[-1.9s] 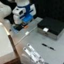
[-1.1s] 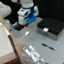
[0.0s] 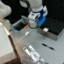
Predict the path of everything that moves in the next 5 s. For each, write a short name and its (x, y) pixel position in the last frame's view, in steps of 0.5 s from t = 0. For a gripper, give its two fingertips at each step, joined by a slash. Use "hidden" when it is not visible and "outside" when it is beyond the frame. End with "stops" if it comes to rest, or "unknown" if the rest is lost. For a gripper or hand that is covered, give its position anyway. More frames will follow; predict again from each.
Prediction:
gripper: (38, 27)/(43, 21) (41, 28)/(46, 22) (42, 30)/(47, 23) (43, 32)/(47, 25) (44, 33)/(48, 26) (44, 33)/(48, 25) (44, 32)/(47, 25) (44, 32)/(47, 24) (45, 32)/(47, 25) (46, 32)/(48, 25) (47, 30)/(48, 27)

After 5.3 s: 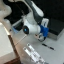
black jewelry box lid: (52, 24) (52, 24) (52, 22) (53, 19) (54, 17) (55, 15) (56, 14) (56, 13) (57, 13) (58, 12) (58, 12)
gripper: (47, 29)/(47, 28) (47, 29)/(47, 28) (48, 25)/(48, 24) (49, 21)/(49, 20) (51, 16)/(51, 14) (53, 11)/(54, 9) (56, 7)/(56, 6) (57, 6)/(58, 4) (57, 8)/(59, 1) (56, 9)/(59, 0) (56, 8)/outside

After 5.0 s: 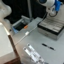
gripper: (56, 8)/outside (54, 8)/outside (48, 11)/(51, 3) (41, 14)/(45, 6) (37, 16)/(41, 9) (31, 19)/(36, 14) (27, 19)/(32, 15) (23, 19)/(28, 15) (23, 19)/(27, 17) (24, 22)/(24, 22) (23, 23)/(23, 23)

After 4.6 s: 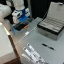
gripper: (23, 23)/(23, 23) (24, 24)/(24, 24) (26, 27)/(26, 27) (27, 29)/(27, 29) (27, 31)/(27, 31) (28, 31)/(28, 31) (29, 31)/(29, 31) (29, 31)/(29, 31) (28, 29)/(28, 29) (28, 26)/(28, 26) (27, 25)/(28, 24)

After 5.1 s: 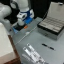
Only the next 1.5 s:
gripper: (27, 25)/(29, 24) (26, 25)/(31, 21) (27, 26)/(33, 22) (32, 27)/(38, 22)

